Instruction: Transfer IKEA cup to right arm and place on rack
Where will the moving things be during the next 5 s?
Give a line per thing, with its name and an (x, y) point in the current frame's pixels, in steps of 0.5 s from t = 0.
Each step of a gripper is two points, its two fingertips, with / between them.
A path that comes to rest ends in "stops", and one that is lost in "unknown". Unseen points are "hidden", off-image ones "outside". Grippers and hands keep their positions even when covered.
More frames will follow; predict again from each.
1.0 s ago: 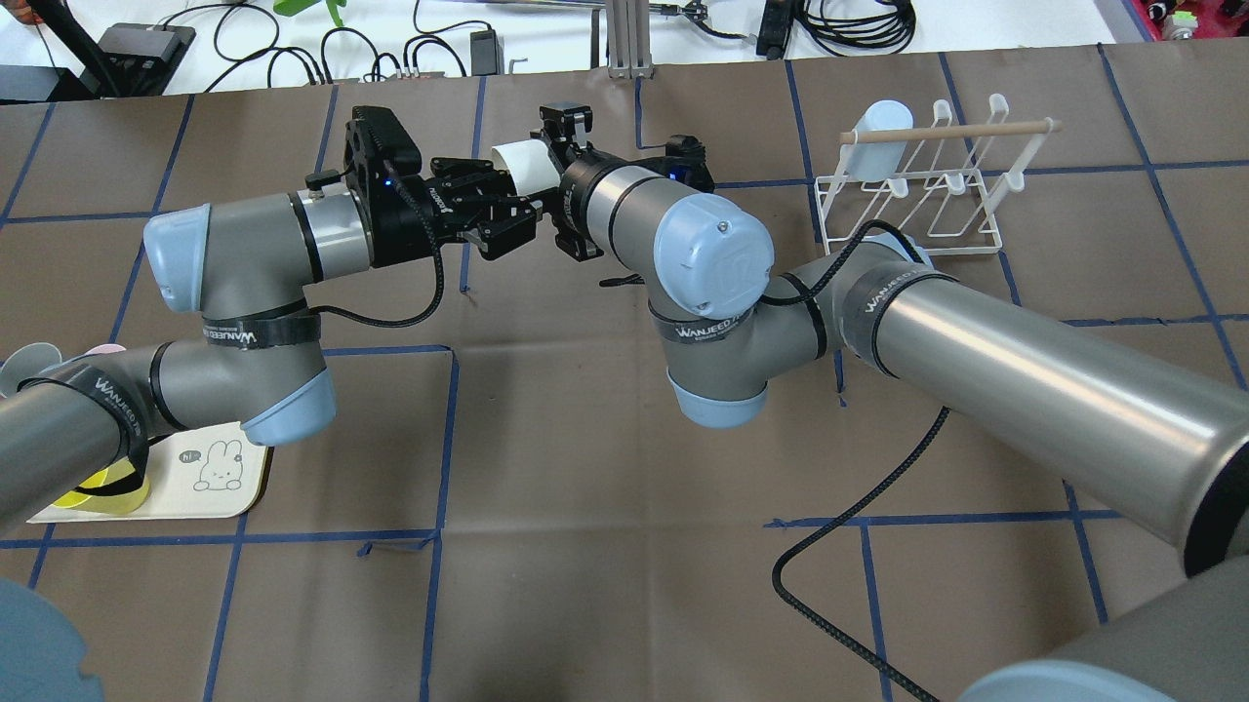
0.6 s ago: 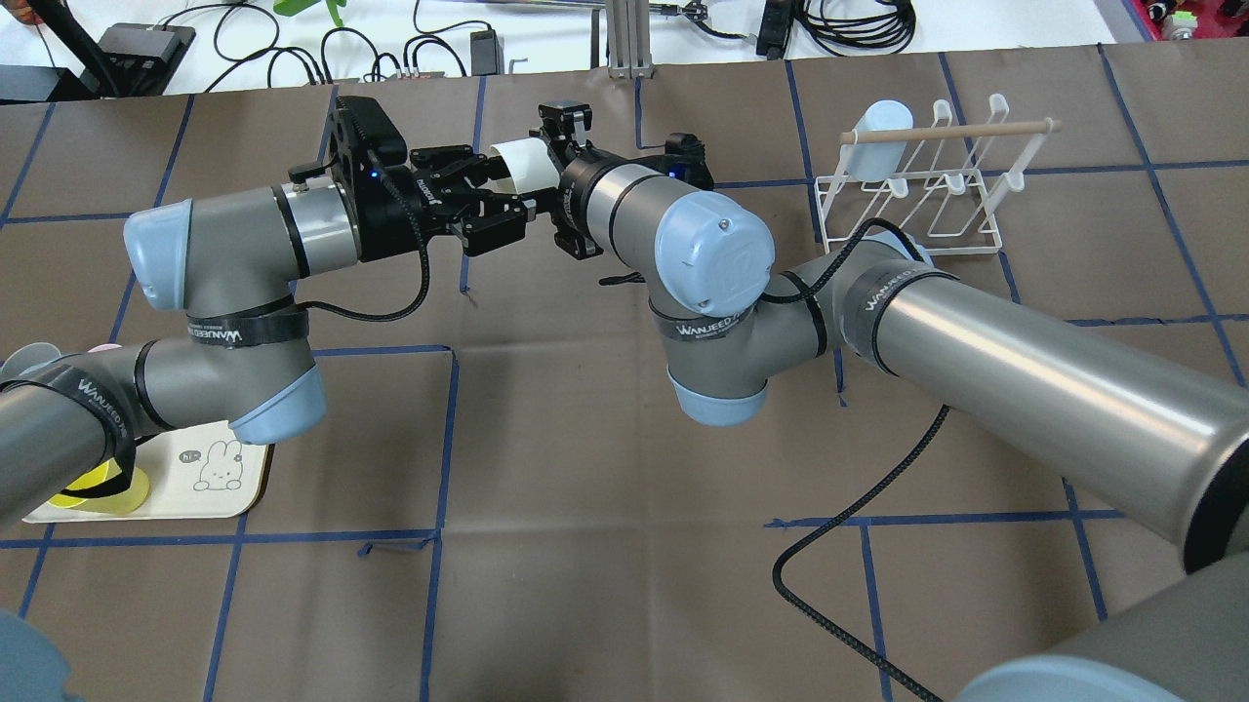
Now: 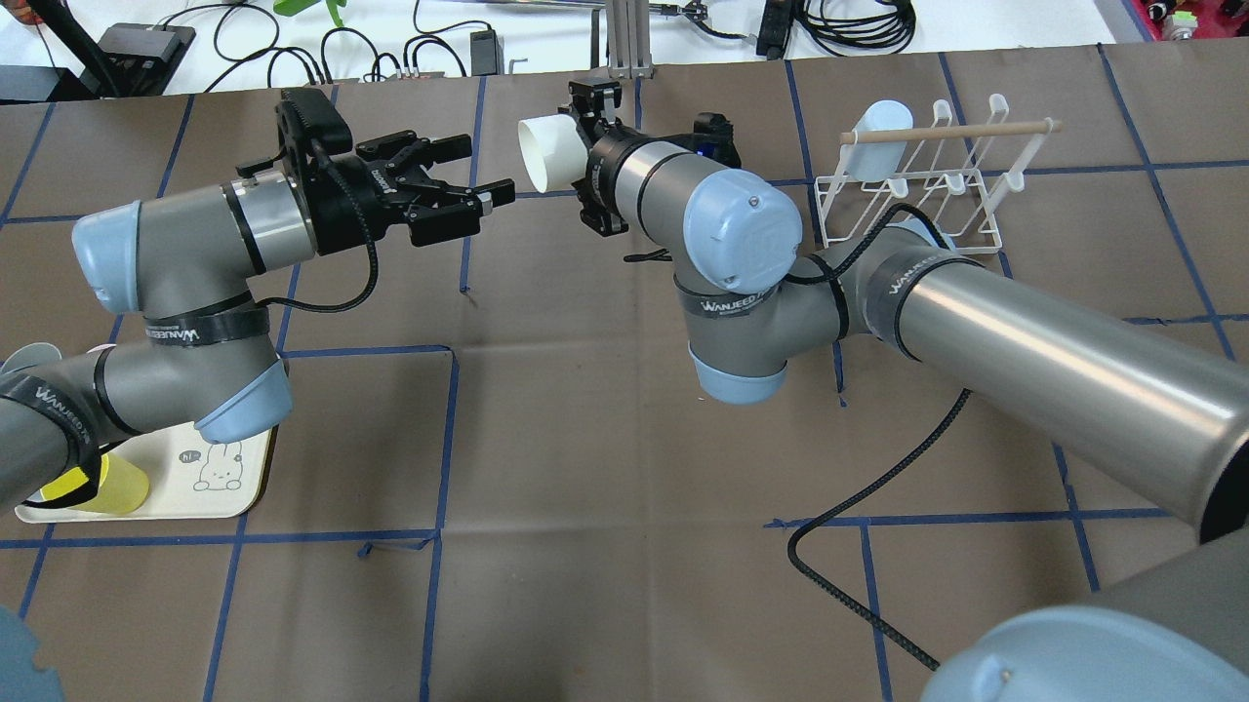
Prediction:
white cup: (552, 152) (686, 67) (807, 34) (927, 25) (991, 31) (1015, 45) (1017, 51) (1007, 71) (997, 93) (987, 115) (980, 131)
robot's left gripper: (455, 138)/(495, 178) (382, 108)/(425, 138) (321, 81)/(378, 90) (315, 105)/(390, 104) (263, 191)/(355, 180) (265, 236)/(363, 225) (277, 241)/(373, 230) (279, 225)/(374, 213) (277, 223)/(374, 210) (288, 225)/(385, 213) (287, 228)/(383, 216)
robot's right gripper: (593, 90)/(597, 151) (689, 15)/(710, 70) outside/(838, 0) outside (985, 12)/(1035, 1) (991, 28)/(1039, 19) (983, 44)/(1030, 34) (975, 59)/(1021, 50) (974, 61)/(1023, 53) (973, 63)/(1035, 52) (992, 20)/(1060, 7)

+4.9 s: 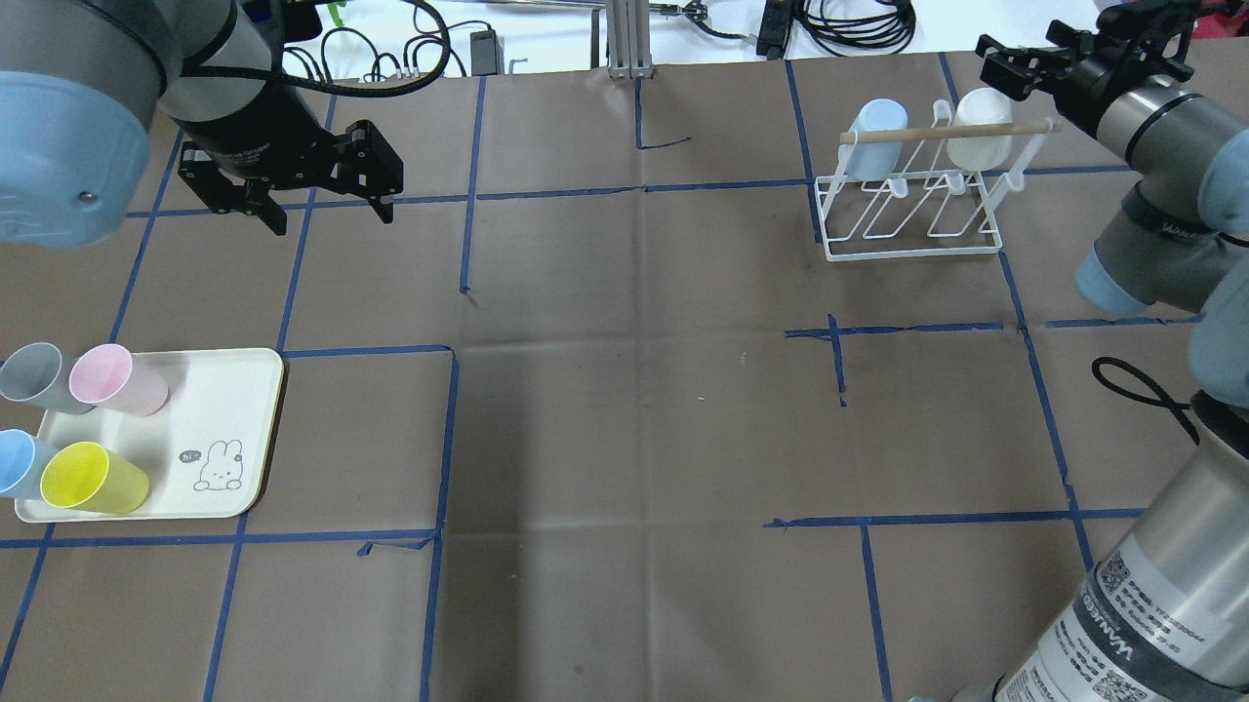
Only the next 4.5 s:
robot's right gripper: (985, 38)/(1051, 25) outside (973, 40)/(1049, 46) (875, 145)/(951, 152) (795, 222)/(875, 222) (841, 263)/(937, 246) (862, 290)/(966, 273) (859, 297)/(963, 283) stops

